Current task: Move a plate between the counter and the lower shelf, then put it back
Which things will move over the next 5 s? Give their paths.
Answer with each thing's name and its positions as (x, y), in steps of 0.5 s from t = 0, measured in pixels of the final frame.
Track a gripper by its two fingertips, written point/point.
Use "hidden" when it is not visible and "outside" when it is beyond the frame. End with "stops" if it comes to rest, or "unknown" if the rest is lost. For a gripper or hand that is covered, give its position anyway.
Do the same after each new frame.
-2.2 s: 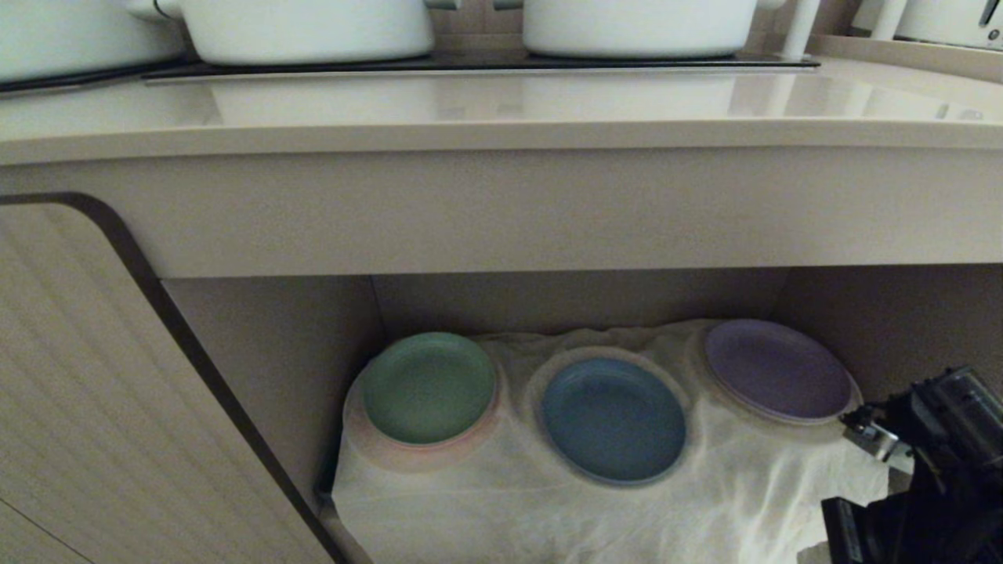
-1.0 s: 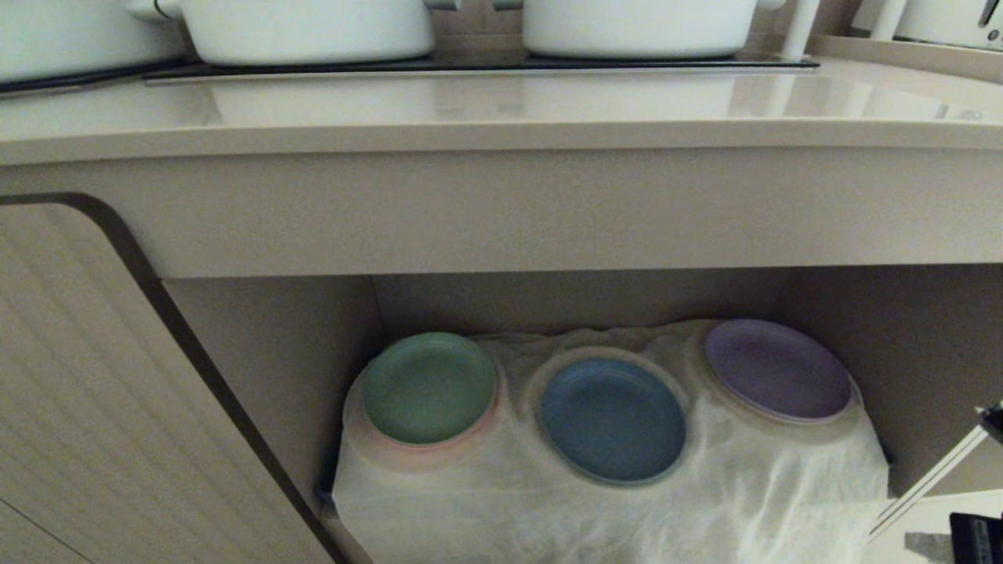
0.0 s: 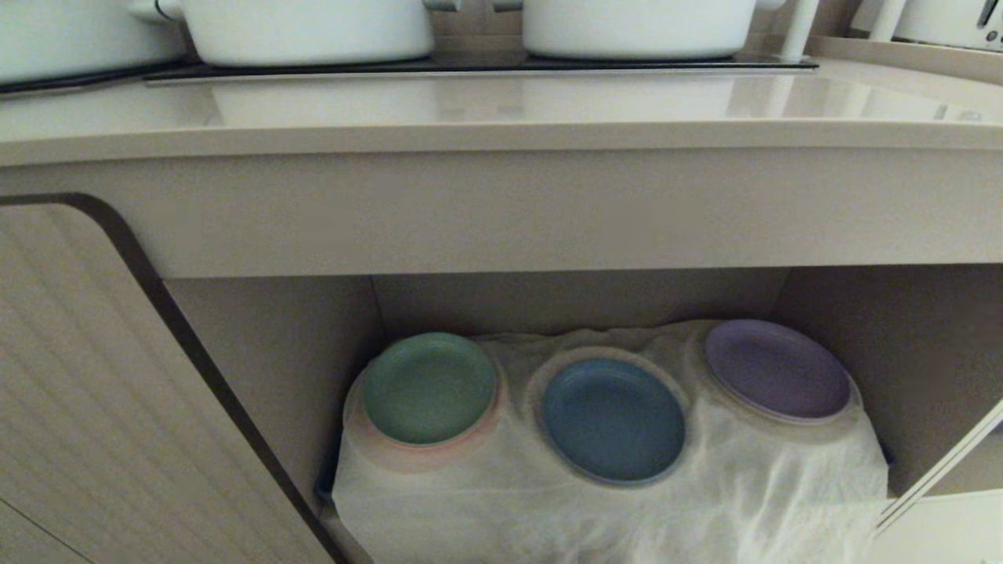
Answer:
robot's right gripper: outside outside outside outside outside outside outside outside outside (917, 552)/(919, 549) (823, 542)/(824, 539)

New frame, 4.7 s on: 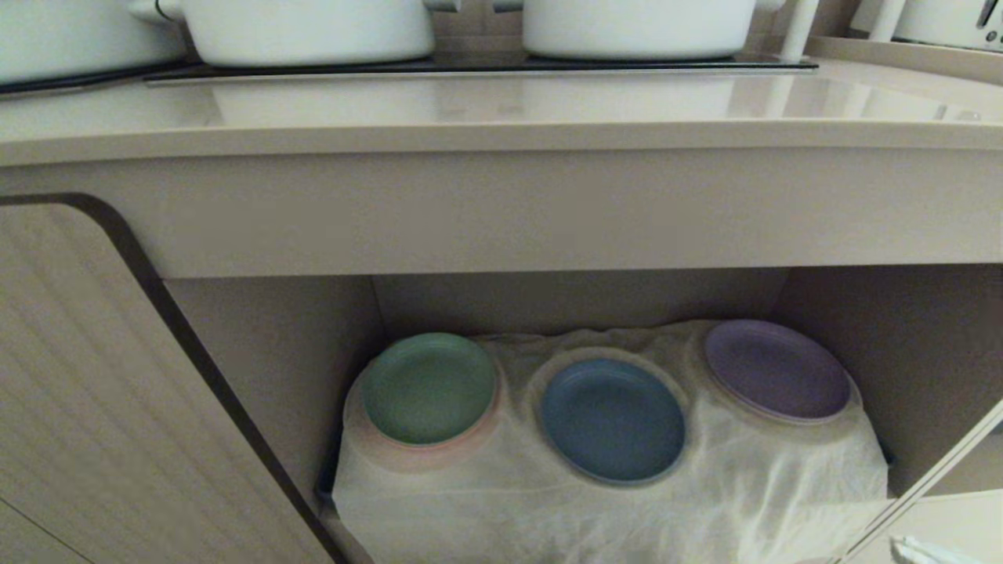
robot's right gripper: (885, 558)/(888, 555) (795, 534)/(797, 531) (757, 535)/(758, 531) (728, 544)/(748, 508) (696, 522)/(730, 490) (654, 493)/(703, 477) (629, 465)/(688, 466) (622, 451)/(682, 456) (621, 447)/(683, 454) (622, 448)/(685, 455) (643, 452)/(675, 455)

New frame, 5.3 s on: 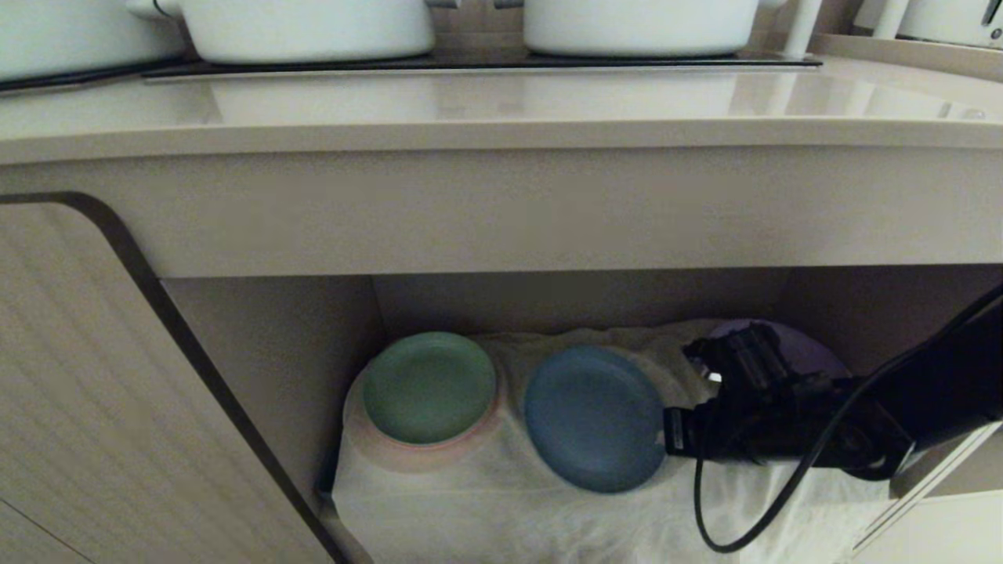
blue plate: (596, 420) (608, 455) (623, 486) (645, 507) (676, 529) (707, 548) (746, 562) (787, 562) (807, 562) stops
robot's right gripper: (658, 451)/(662, 452) (667, 459)/(670, 459) (688, 478)/(691, 478) (713, 496)/(716, 496) (747, 520)/(752, 520) (788, 549)/(793, 549) outside outside outside outside outside

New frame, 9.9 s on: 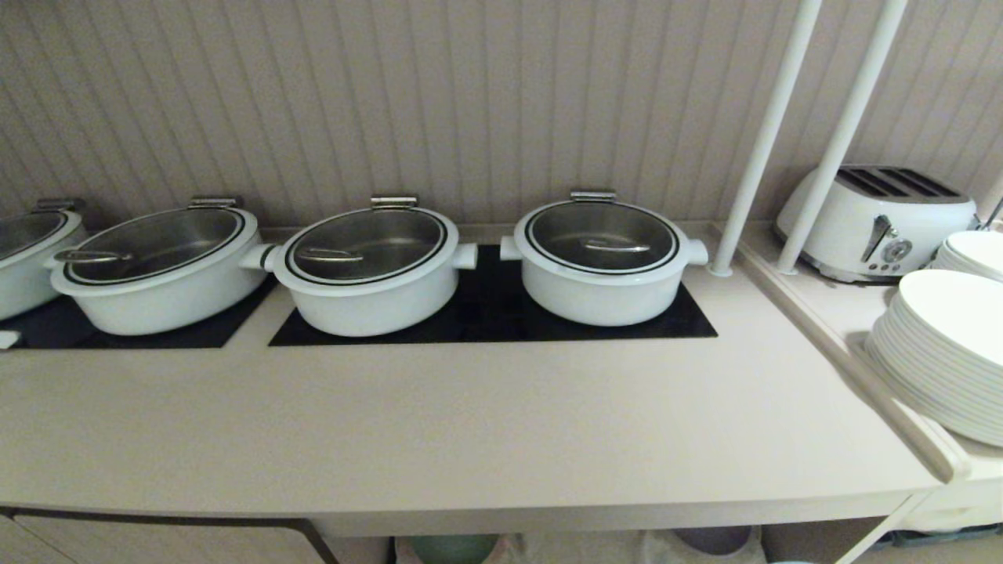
blue plate: (812, 562) (812, 562) (810, 562) (800, 562) (768, 555) (729, 512) (682, 451) (656, 422) (654, 416) stops
robot's right gripper: outside outside outside outside outside (819, 521)/(824, 522) (751, 454)/(756, 456) (718, 440)/(722, 441) (718, 436)/(723, 438) (699, 428)/(743, 445) (697, 415)/(759, 437)

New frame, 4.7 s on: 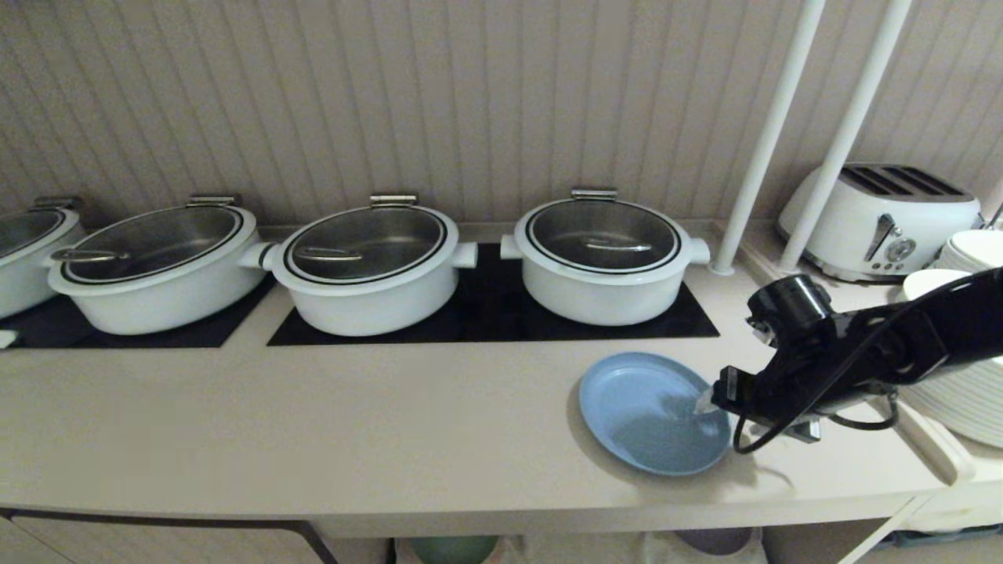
robot's right gripper: (696, 423)/(751, 443) (700, 411)/(767, 433) (734, 425)/(775, 436) (787, 445)/(790, 446) (829, 452)/(832, 453) (871, 459)/(875, 459) (920, 478)/(924, 478) (968, 513)/(973, 513) (977, 546)/(981, 545) outside outside

